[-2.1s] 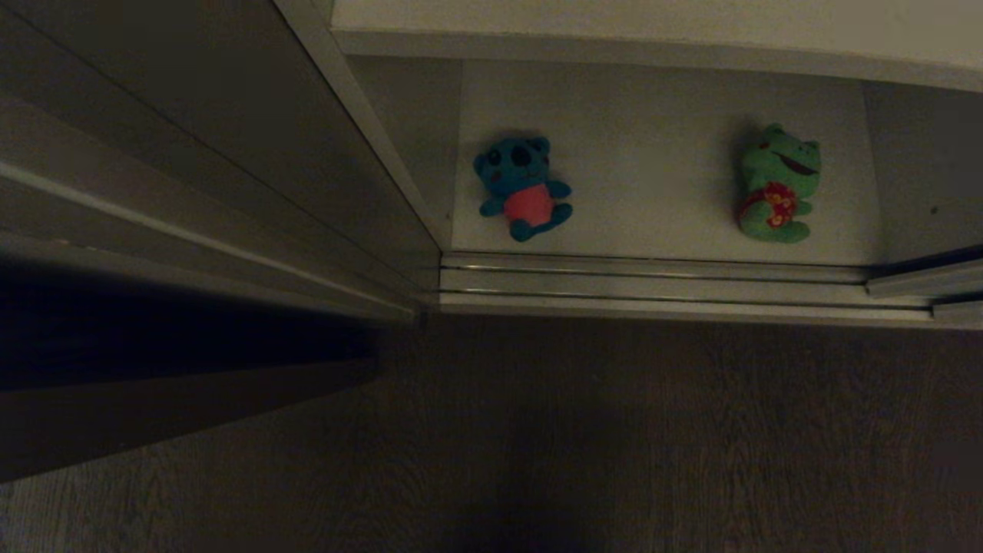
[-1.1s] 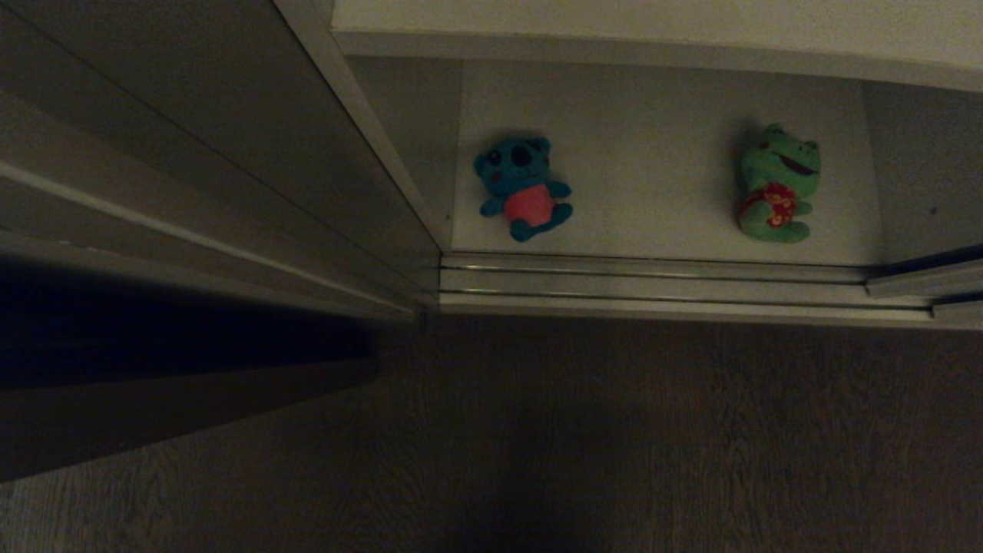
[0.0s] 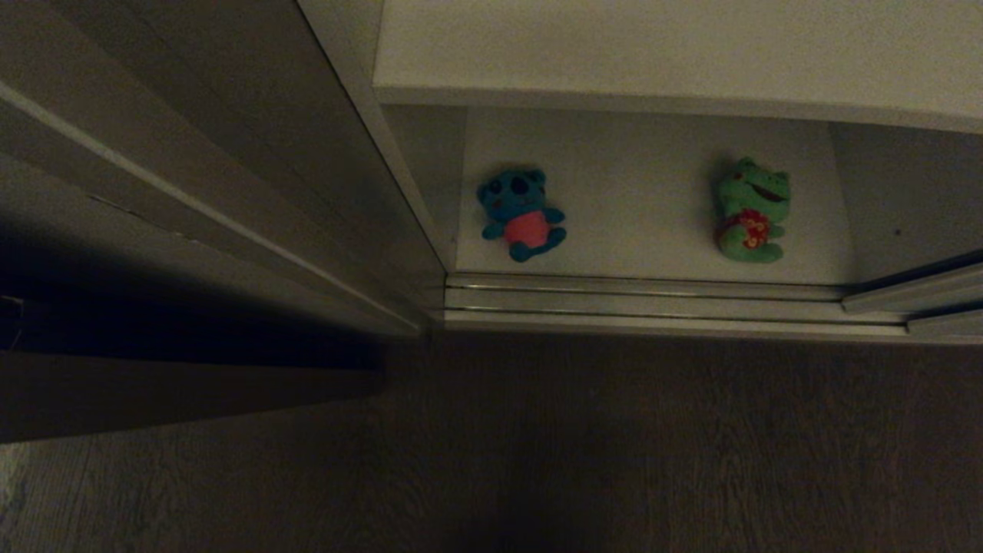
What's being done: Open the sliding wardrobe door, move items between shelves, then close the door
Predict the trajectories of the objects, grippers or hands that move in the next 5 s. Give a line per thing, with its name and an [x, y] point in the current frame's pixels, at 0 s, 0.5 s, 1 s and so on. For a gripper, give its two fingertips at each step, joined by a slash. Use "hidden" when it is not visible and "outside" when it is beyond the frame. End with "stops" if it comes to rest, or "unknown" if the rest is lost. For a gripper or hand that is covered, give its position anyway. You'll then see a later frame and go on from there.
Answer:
pale green sliding wardrobe door: [952, 324] [945, 338] [938, 353] [934, 365] [931, 373] [929, 378] [929, 378] [922, 374] [909, 366] [898, 355] [893, 349]

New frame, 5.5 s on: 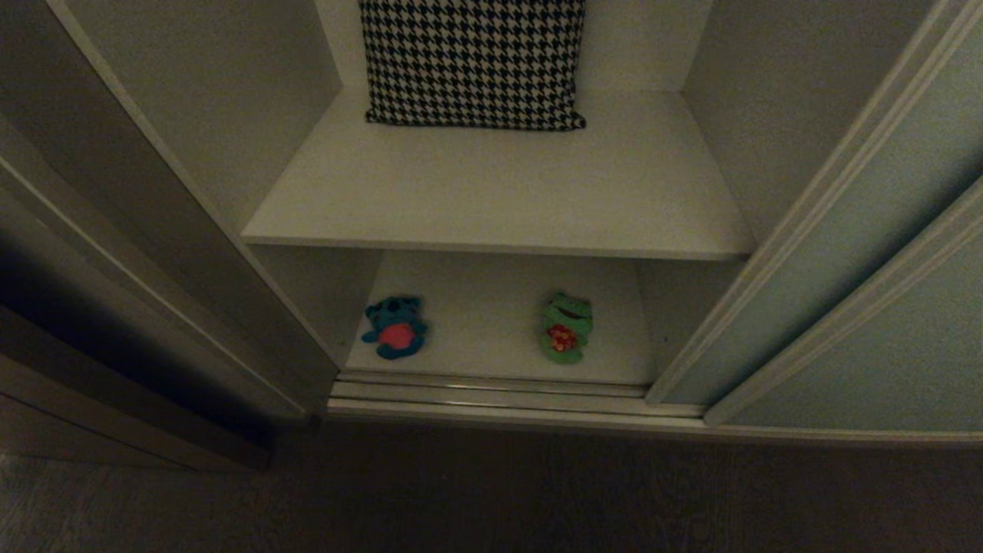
robot's right gripper: outside outside outside [958, 402]/[959, 402] outside outside outside outside outside outside outside

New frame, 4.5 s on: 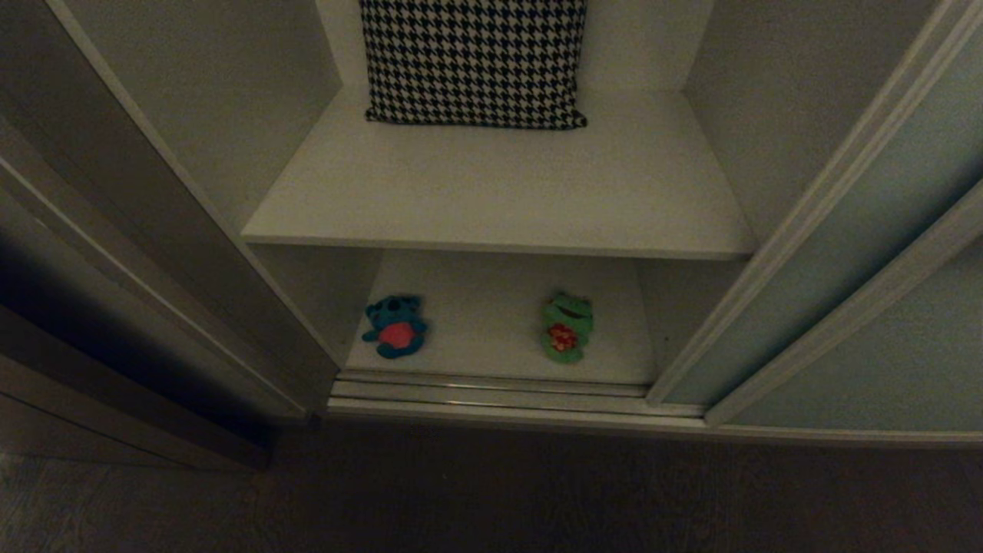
pale green sliding wardrobe door: [889, 344] [889, 344] [886, 335] [873, 303] [839, 253] [793, 223] [753, 212] [719, 206] [699, 203] [685, 200] [682, 200]
robot's right gripper: outside outside outside [897, 201]/[898, 201] [859, 212]/[860, 212] [935, 253]/[936, 253] outside outside outside stops

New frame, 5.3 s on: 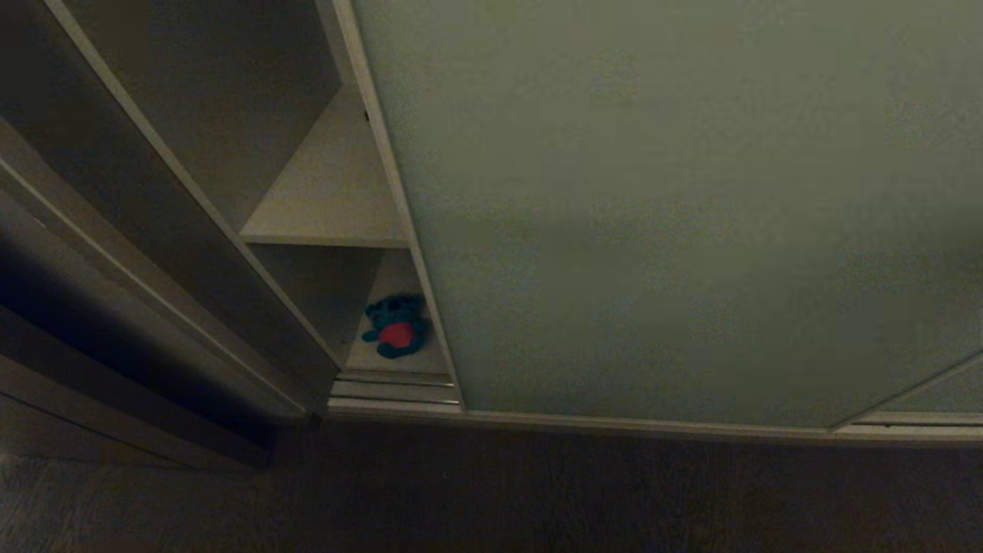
pale green sliding wardrobe door: [682, 200] [682, 200] [682, 200] [682, 200] [680, 199] [660, 196] [617, 189] [569, 184] [522, 179] [507, 178] [512, 178]
robot's right gripper: outside outside outside outside outside outside outside outside outside [976, 241]/[977, 241] [945, 235]/[946, 235]

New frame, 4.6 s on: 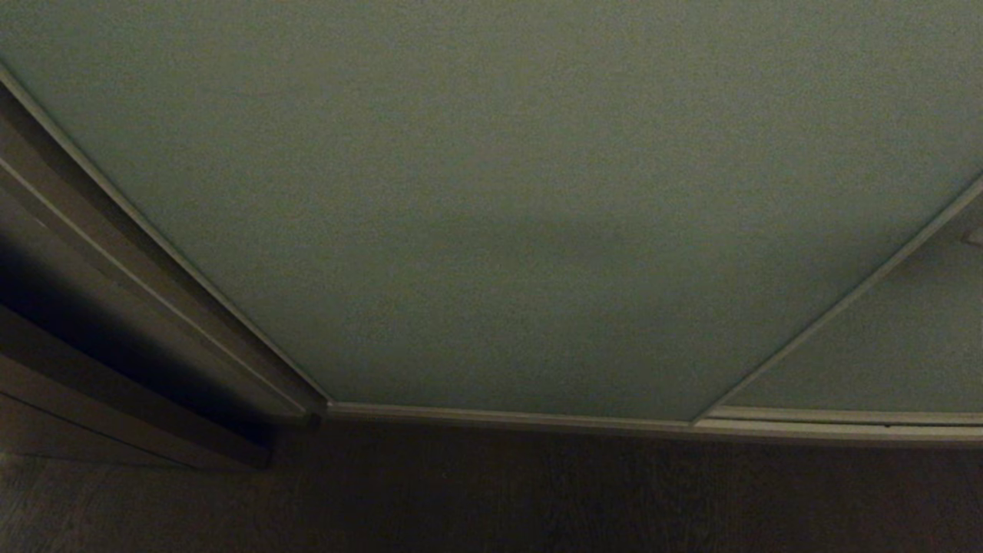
robot's right gripper: [969, 238]/[970, 238] [943, 235]/[944, 235] [935, 291]/[936, 292] [948, 386]/[950, 386] outside outside outside stops

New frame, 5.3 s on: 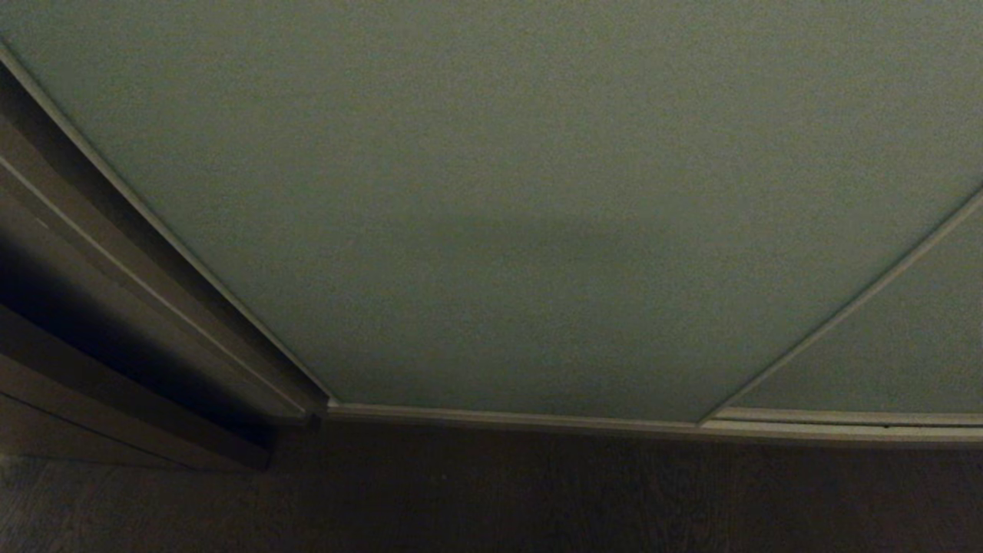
pale green sliding wardrobe door: [515, 178] [515, 178] [515, 178] [515, 178] [515, 178] [515, 178] [519, 179] [526, 179] [534, 180] [552, 182] [572, 184]
robot's left gripper: outside outside outside outside outside outside outside outside outside [11, 12]/[12, 12] outside

